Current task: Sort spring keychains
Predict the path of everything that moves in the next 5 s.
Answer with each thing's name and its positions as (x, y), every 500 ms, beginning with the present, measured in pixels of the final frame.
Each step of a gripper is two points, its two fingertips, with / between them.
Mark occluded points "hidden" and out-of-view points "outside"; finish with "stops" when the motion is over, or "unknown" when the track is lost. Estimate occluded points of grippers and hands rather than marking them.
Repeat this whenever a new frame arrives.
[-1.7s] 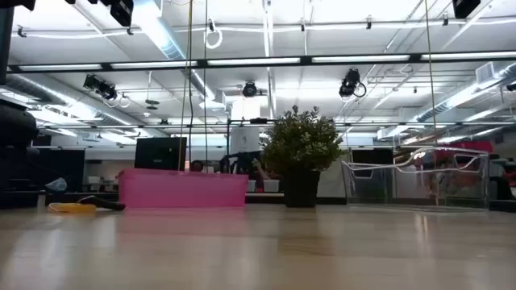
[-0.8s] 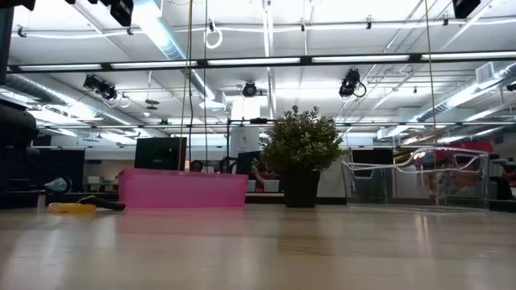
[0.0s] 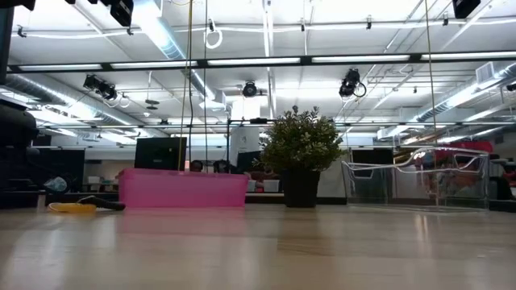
right gripper: (458, 18)/(463, 18) (458, 18)/(463, 18) (458, 18)/(463, 18) (458, 18)/(463, 18) (458, 18)/(463, 18) (458, 18)/(463, 18) (457, 10)/(462, 10) (456, 2)/(461, 2) outside outside outside

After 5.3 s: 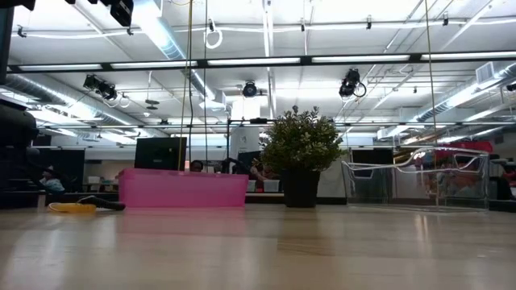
right gripper: outside (500, 79)/(505, 80) outside outside outside outside outside outside outside outside (439, 120)/(443, 122)

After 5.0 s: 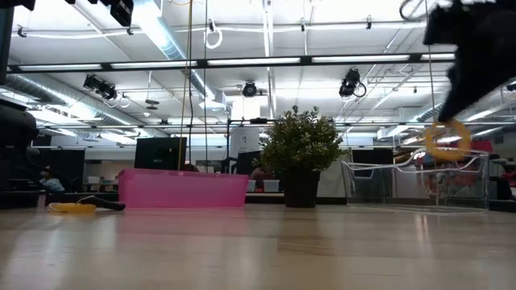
yellow spring coil keychain: (448, 140) (409, 111) (392, 138) (379, 196) (389, 203) stops
right gripper: (439, 120)/(443, 122) (397, 96)/(400, 99) (391, 90)/(397, 99) (390, 76)/(401, 99) (390, 76)/(401, 100) (397, 107)/(400, 109) (402, 117)/(406, 119) (433, 86)/(437, 90) (459, 61)/(465, 66) outside outside

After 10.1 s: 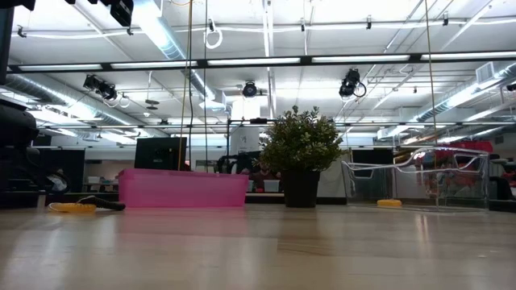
yellow spring coil keychain: hidden hidden hidden hidden hidden hidden hidden (443, 68) (400, 86) (395, 96) (392, 98)
right gripper: outside outside outside outside outside outside outside (442, 55)/(448, 59) (401, 75)/(405, 78) (394, 87)/(398, 89) (392, 90)/(396, 92)

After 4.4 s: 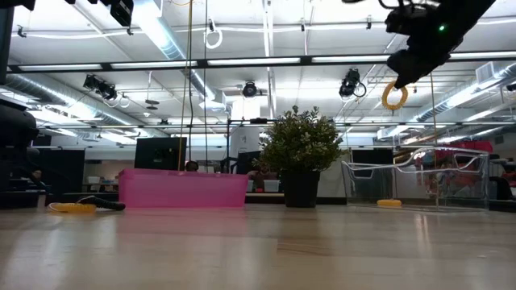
yellow spring coil keychain: (395, 95) (393, 97) (390, 100) (430, 166) (453, 206) stops
right gripper: (395, 86)/(398, 89) (392, 89)/(396, 92) (389, 93)/(394, 95) (381, 85)/(394, 95) (374, 83)/(390, 96) (371, 90)/(382, 99) (368, 97)/(373, 102) (363, 42)/(367, 52) (426, 10)/(429, 10) (424, 21)/(429, 22) (472, 46)/(477, 48)

